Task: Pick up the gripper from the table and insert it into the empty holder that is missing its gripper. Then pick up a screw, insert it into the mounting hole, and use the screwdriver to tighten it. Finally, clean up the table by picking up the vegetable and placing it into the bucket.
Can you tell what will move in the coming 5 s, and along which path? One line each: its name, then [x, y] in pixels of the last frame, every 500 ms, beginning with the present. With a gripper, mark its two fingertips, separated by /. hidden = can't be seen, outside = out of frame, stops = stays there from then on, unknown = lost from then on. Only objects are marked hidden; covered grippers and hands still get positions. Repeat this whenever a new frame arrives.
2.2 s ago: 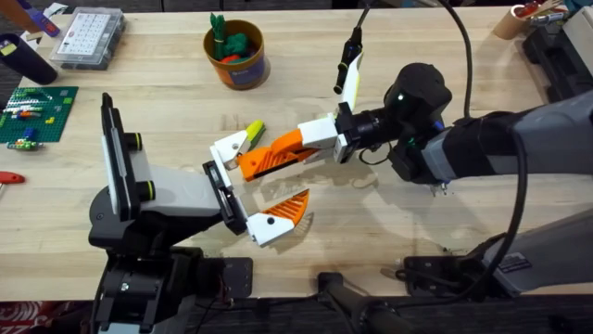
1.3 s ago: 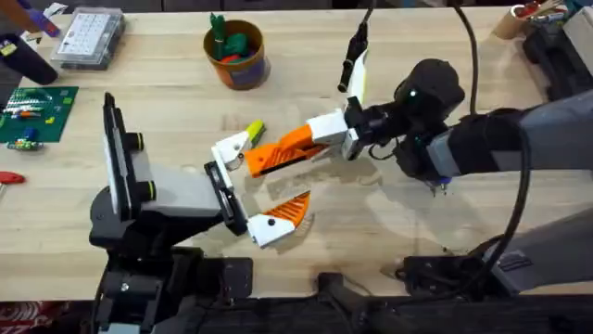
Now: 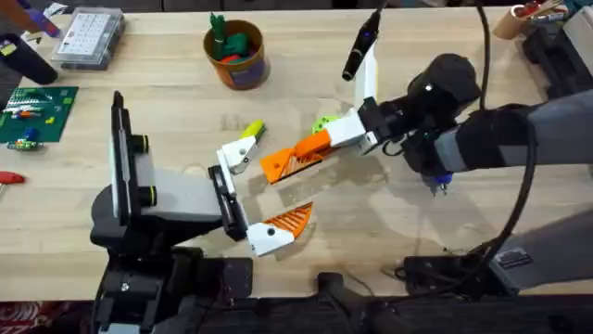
orange ribbed gripper finger: [286, 164] [280, 166] [273, 164] [275, 163] [280, 161] [279, 163] [276, 163] [274, 163] [273, 162] [269, 163] [266, 161]
robot's right gripper: [298, 152]/[298, 152] [289, 155]/[289, 155] [283, 152]/[283, 152] [284, 152]/[284, 152] [292, 150]/[292, 150] [290, 152]/[290, 152] [287, 153]/[287, 153] [285, 152]/[285, 152] [285, 152]/[285, 152] [279, 153]/[279, 153] [276, 149]/[276, 149]

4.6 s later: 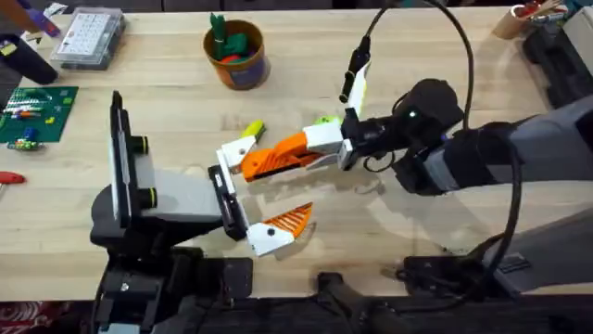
orange ribbed gripper finger: [268, 163] [266, 161] [262, 158] [258, 156] stops
robot's right gripper: [278, 152]/[278, 152] [276, 148]/[276, 148] [269, 145]/[269, 145] [267, 143]/[267, 143] stops

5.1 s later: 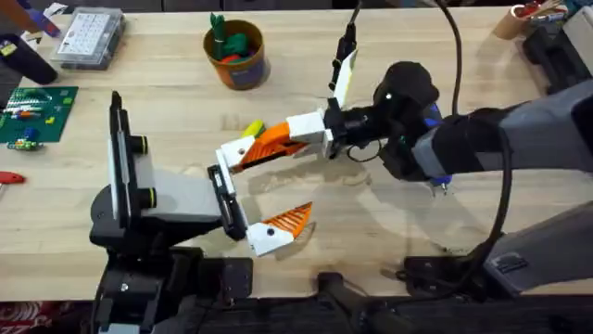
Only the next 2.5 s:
robot's right gripper: [263, 142]/[263, 142] [263, 142]/[264, 143] [256, 131]/[264, 154] [256, 131]/[264, 154] [272, 119]/[275, 127] [276, 91]/[287, 98]

